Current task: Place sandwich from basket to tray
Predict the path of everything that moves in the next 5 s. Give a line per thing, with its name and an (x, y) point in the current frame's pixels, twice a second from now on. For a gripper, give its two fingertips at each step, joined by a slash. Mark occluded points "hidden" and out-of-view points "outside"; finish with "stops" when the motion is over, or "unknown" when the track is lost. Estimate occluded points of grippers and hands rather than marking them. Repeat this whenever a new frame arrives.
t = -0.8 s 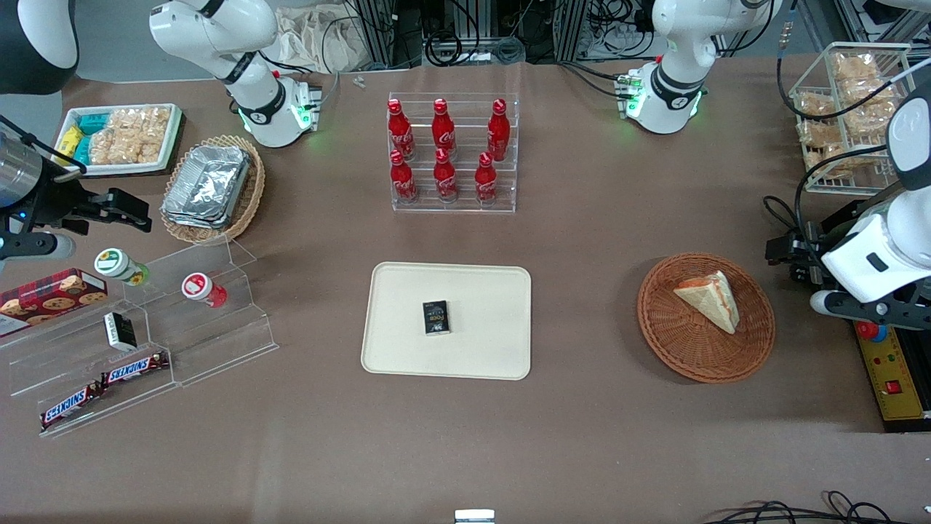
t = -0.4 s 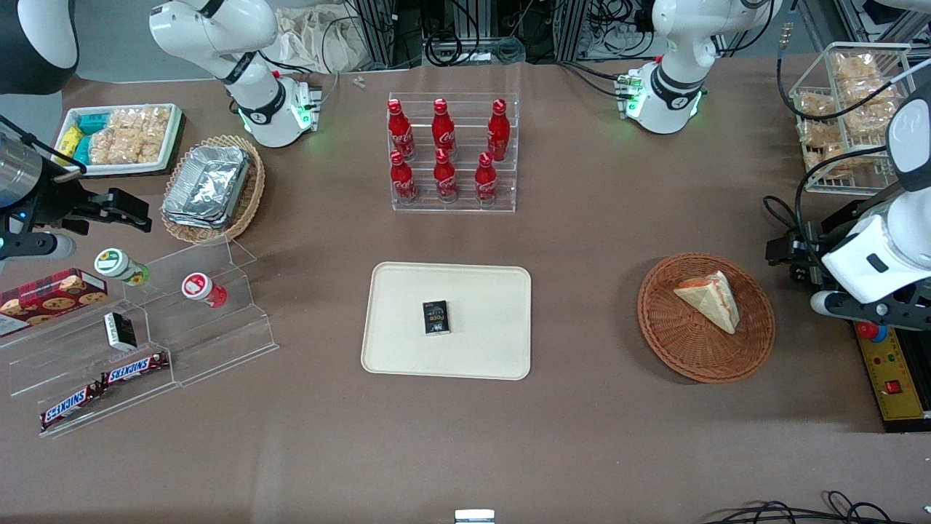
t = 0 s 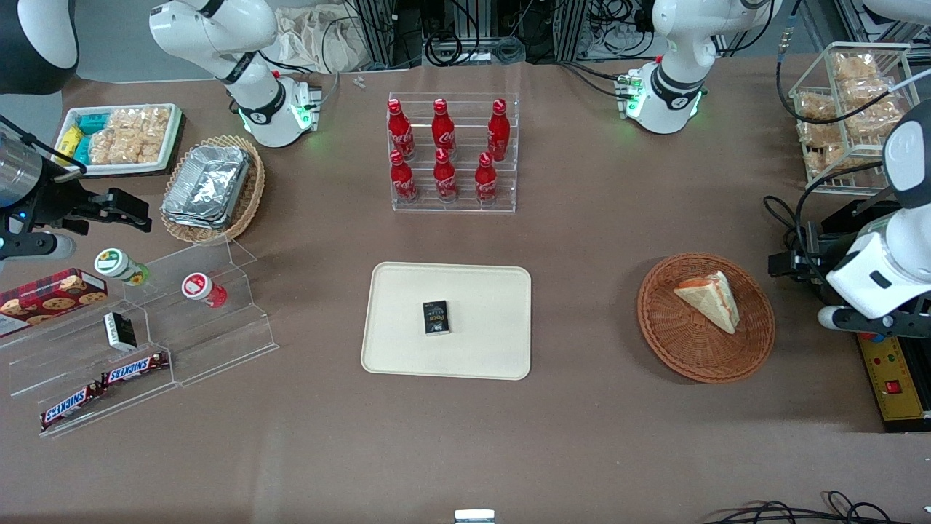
triangular sandwich: (710, 300) (710, 300) (710, 300) (710, 300) (710, 300) (709, 304) (731, 308) hidden hidden hidden hidden
gripper: (773, 280)/(832, 284) (757, 308)/(805, 296) (723, 322)/(756, 296) (705, 311)/(735, 286) (701, 308)/(728, 283) (704, 311)/(717, 297) (724, 311)/(733, 303) (703, 302)/(714, 299) (535, 309)/(545, 309) (511, 316)/(519, 316) (501, 317)/(512, 318)

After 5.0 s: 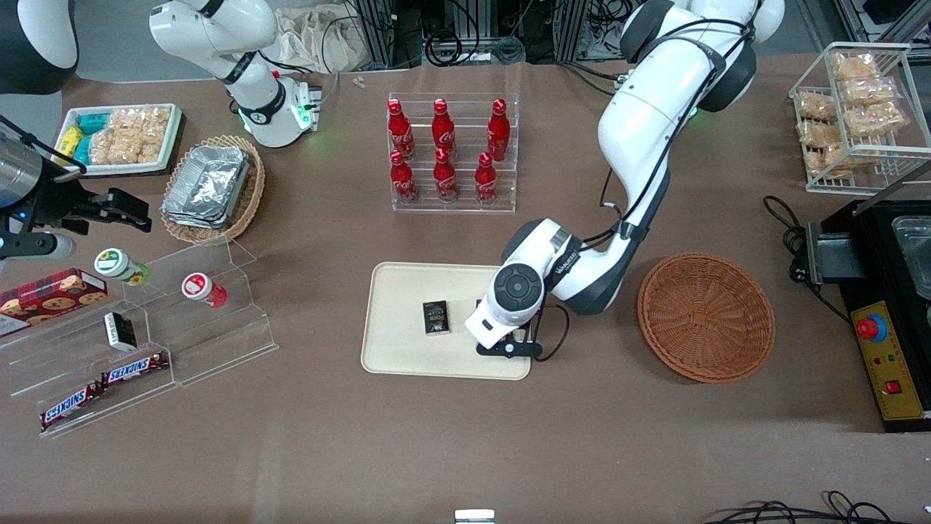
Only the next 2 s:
gripper: (501, 318)/(512, 318) (490, 325)/(526, 325) (566, 321)/(614, 315) (709, 271)/(764, 274) (719, 252)/(774, 256)

